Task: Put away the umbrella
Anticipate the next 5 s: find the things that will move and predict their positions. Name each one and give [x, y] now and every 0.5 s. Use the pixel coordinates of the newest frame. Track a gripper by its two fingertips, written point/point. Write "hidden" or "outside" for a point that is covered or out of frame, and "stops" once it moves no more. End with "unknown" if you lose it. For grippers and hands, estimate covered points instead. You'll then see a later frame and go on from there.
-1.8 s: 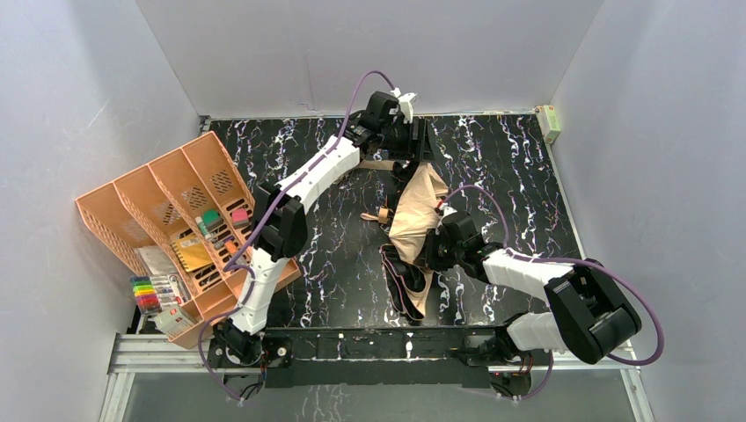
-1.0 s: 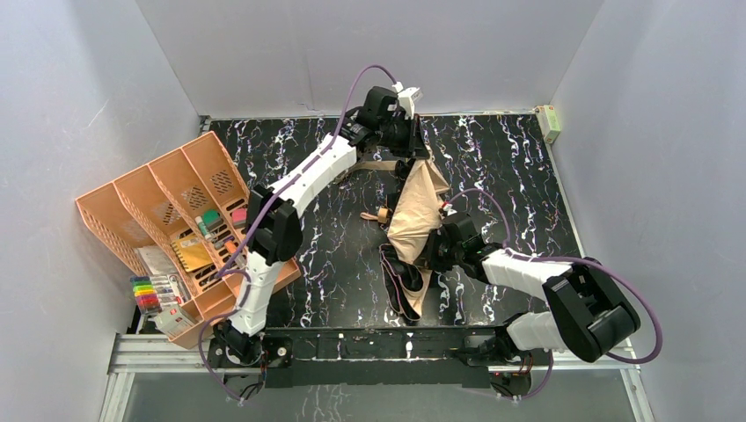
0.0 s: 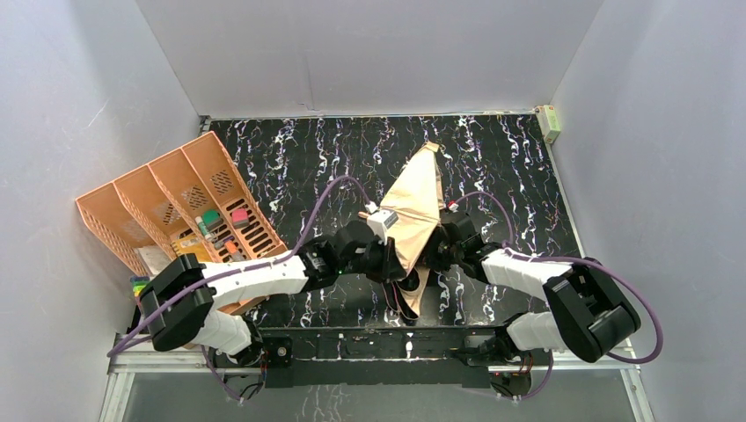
beige and black folding umbrella: [411, 227] [411, 230] [410, 233] [410, 236] [411, 237] [410, 241] [410, 242] [409, 236] [404, 223] [402, 229] [401, 238]
robot's left gripper: [406, 274]/[406, 274] [411, 283]/[415, 284] [408, 290]/[412, 291] [408, 293]/[413, 295] [405, 293]/[416, 297] [391, 228]/[416, 236] [405, 161]/[430, 165] [407, 173]/[421, 175] [418, 168]/[418, 168] [409, 189]/[409, 189] [403, 253]/[403, 253]
robot's right gripper: [413, 259]/[415, 260] [414, 259]/[420, 261] [424, 253]/[429, 254] [403, 249]/[405, 250] [411, 271]/[411, 272] [415, 272]/[415, 272] [418, 272]/[418, 272] [419, 272]/[419, 272] [412, 263]/[412, 263] [404, 249]/[404, 249] [404, 249]/[405, 250]

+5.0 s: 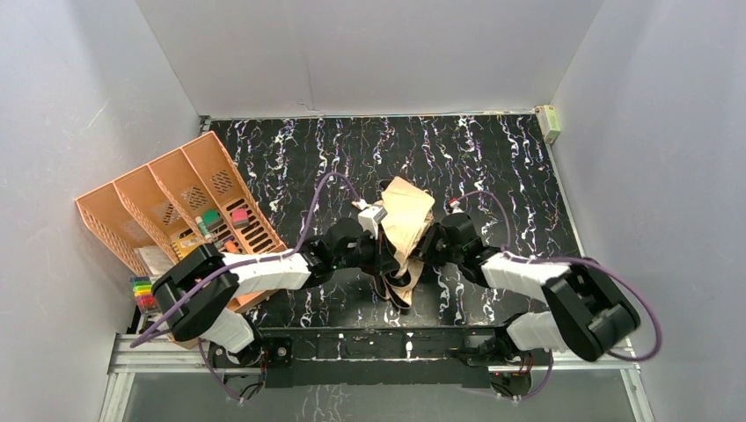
robot's left gripper: [400, 266]/[400, 266] [396, 281]/[396, 281] [397, 284]/[397, 284] [396, 284]/[396, 284] [392, 284]/[397, 286] [375, 250]/[397, 253] [387, 244]/[403, 242] [391, 246]/[404, 244] [394, 246]/[398, 245] [398, 243]/[398, 243] [394, 258]/[394, 258]
robot's right gripper: [408, 251]/[411, 252] [418, 248]/[419, 249] [402, 249]/[402, 250] [395, 259]/[395, 259] [400, 264]/[400, 264] stops

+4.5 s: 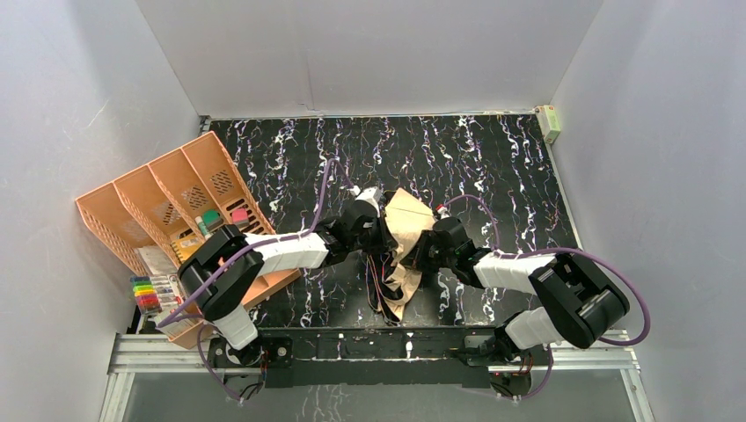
robot's left gripper: [396, 243]/[396, 243] [397, 249]/[397, 249] [397, 283]/[397, 283] [393, 318]/[393, 318] [385, 341]/[392, 351] [385, 299]/[399, 314] [377, 184]/[399, 184] [388, 192]/[407, 190] [397, 196]/[413, 195] [409, 197]/[409, 197] [403, 194]/[403, 194]

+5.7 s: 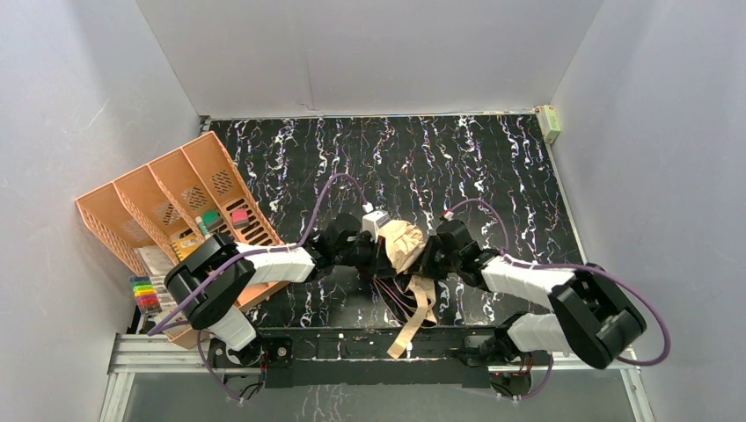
beige and black folding umbrella: [403, 270] [405, 271] [405, 272] [404, 270] [403, 268] [402, 267] [402, 280] [398, 308] [396, 316] [395, 314] [395, 291]
robot's left gripper: [396, 274]/[396, 274] [395, 276]/[395, 276] [397, 276]/[397, 276] [382, 263]/[398, 271] [379, 253]/[396, 253] [394, 239]/[394, 239] [404, 254]/[404, 254] stops
robot's right gripper: [410, 269]/[411, 270] [414, 259]/[417, 259] [402, 248]/[404, 248] [405, 246]/[405, 246] [407, 251]/[407, 251] [408, 253]/[409, 253] [414, 251]/[419, 253] [421, 272]/[426, 273] [408, 276]/[410, 275] [399, 306]/[400, 306] [403, 300]/[404, 300]

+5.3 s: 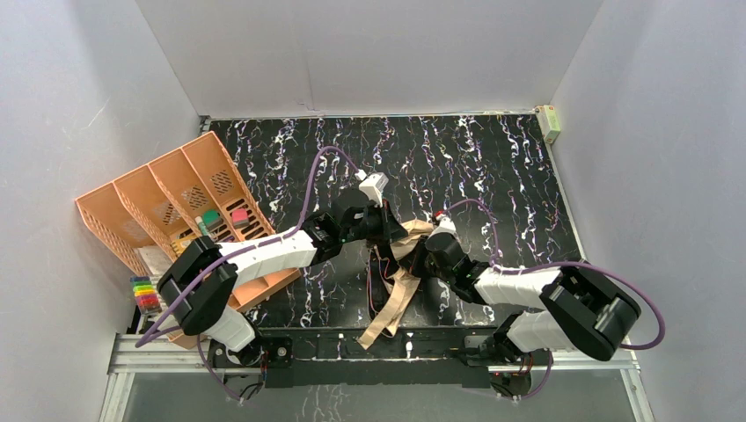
beige and black folding umbrella: [394, 272] [397, 269] [401, 274] [405, 278] [407, 278] [405, 277] [405, 272] stops
robot's left gripper: [408, 234]/[408, 234] [400, 254]/[400, 254] [401, 278]/[401, 278] [403, 284]/[403, 284] [407, 283]/[407, 283] [399, 281]/[403, 282] [351, 215]/[376, 220] [372, 223]/[388, 241] [384, 235]/[394, 255] [392, 243]/[399, 262] [397, 250]/[399, 257]
robot's right gripper: [402, 261]/[402, 261] [401, 258]/[401, 258] [398, 259]/[399, 259] [417, 262]/[424, 264] [401, 260]/[403, 260] [403, 261]/[403, 261] [408, 259]/[408, 259] [407, 261]/[407, 261] stops

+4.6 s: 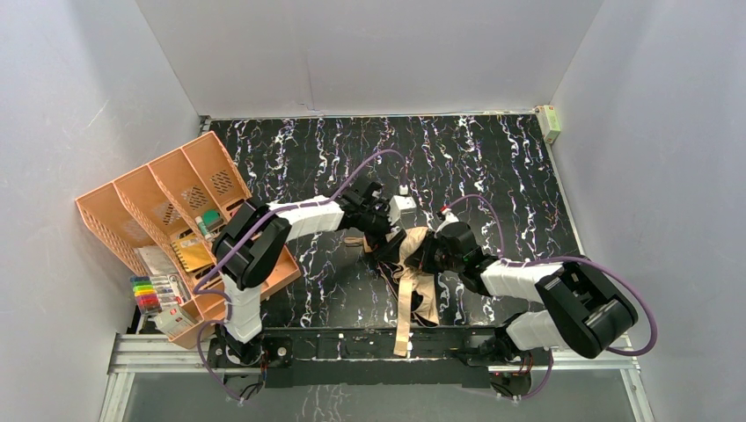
beige and black folding umbrella: [407, 270] [409, 271] [411, 271] [409, 267] [409, 267] [409, 265] [407, 258] [406, 251] [406, 249] [400, 253] [398, 256]
robot's left gripper: [392, 242]/[399, 262] [396, 249]/[399, 258] [395, 248]/[398, 256] [392, 242]/[394, 250] [392, 241]/[394, 250] [391, 240]/[394, 248] [386, 232]/[389, 240] [383, 221]/[386, 229] [382, 218]/[385, 226] [378, 223]/[380, 232] [378, 224]/[379, 233]
robot's right gripper: [407, 262]/[408, 263] [408, 265]/[410, 265] [417, 274]/[426, 274] [408, 279]/[421, 281] [405, 289]/[414, 293] [401, 285]/[405, 286] [406, 291]/[406, 291] [421, 313]/[421, 313] [421, 296]/[434, 298] [425, 250]/[433, 252] [408, 259]/[412, 261]

